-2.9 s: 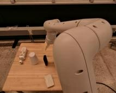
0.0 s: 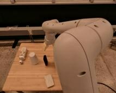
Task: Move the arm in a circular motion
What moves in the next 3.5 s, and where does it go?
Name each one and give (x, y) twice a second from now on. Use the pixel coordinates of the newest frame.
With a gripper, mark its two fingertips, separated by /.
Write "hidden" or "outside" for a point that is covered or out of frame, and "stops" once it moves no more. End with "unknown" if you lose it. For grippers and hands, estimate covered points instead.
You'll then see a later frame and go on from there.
robot's right gripper: (44, 51)/(53, 48) (44, 51)/(53, 48) (44, 51)/(53, 47) (43, 51)/(52, 47) (41, 51)/(50, 47) (34, 52)/(42, 46) (27, 59)/(35, 51) (23, 65)/(30, 56)

